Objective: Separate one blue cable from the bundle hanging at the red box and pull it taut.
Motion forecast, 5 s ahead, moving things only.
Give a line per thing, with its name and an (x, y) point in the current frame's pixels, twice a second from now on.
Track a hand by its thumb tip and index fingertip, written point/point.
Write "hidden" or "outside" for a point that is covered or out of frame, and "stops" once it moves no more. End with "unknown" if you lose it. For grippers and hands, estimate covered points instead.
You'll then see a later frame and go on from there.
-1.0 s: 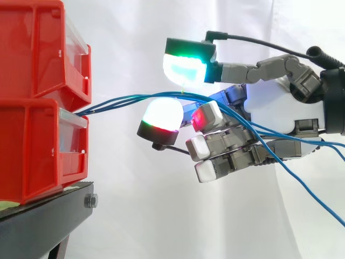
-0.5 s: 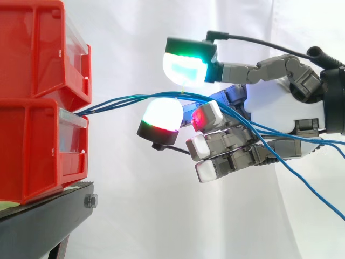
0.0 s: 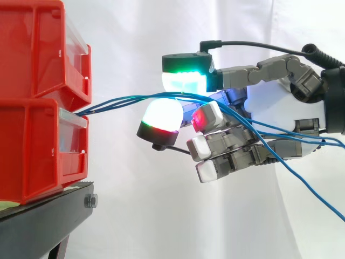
blue cable: (213, 105) (215, 105) (216, 106) (215, 109) (210, 115) (210, 102) (211, 103) (214, 104) (218, 105) (216, 101) (212, 96)
blue cable: (230, 111) (230, 111) (230, 111) (233, 120) (235, 132) (228, 112) (231, 121) (231, 121) (231, 118) (209, 134) (181, 154)
blue cable: (214, 101) (214, 102) (214, 103) (215, 108) (214, 114) (212, 101) (213, 106) (214, 107) (215, 106) (198, 126) (176, 152)
five-fingered robot hand: (177, 91)/(167, 105) (177, 86)/(170, 103) (177, 82)/(173, 102) (179, 85)/(176, 108) (181, 104)/(178, 115) (178, 88)/(176, 100) (180, 88)/(178, 100) (180, 86)/(179, 98) (181, 84)/(181, 95) (181, 80)/(181, 90) (182, 77)/(180, 85)

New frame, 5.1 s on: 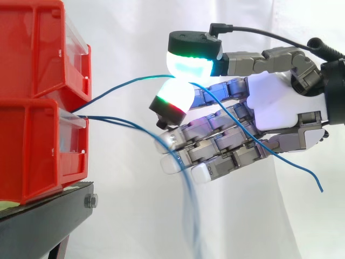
blue cable: (211, 95) (215, 103) (217, 109) (218, 107) (221, 130) (218, 136) stops
blue cable: (176, 159) (163, 165) stops
blue cable: (171, 158) (156, 163) stops
five-fingered robot hand: (182, 76)/(180, 84) (184, 84)/(184, 92) (185, 90)/(187, 99) (186, 89)/(189, 98) (193, 115)/(194, 123) (195, 126)/(197, 134) stops

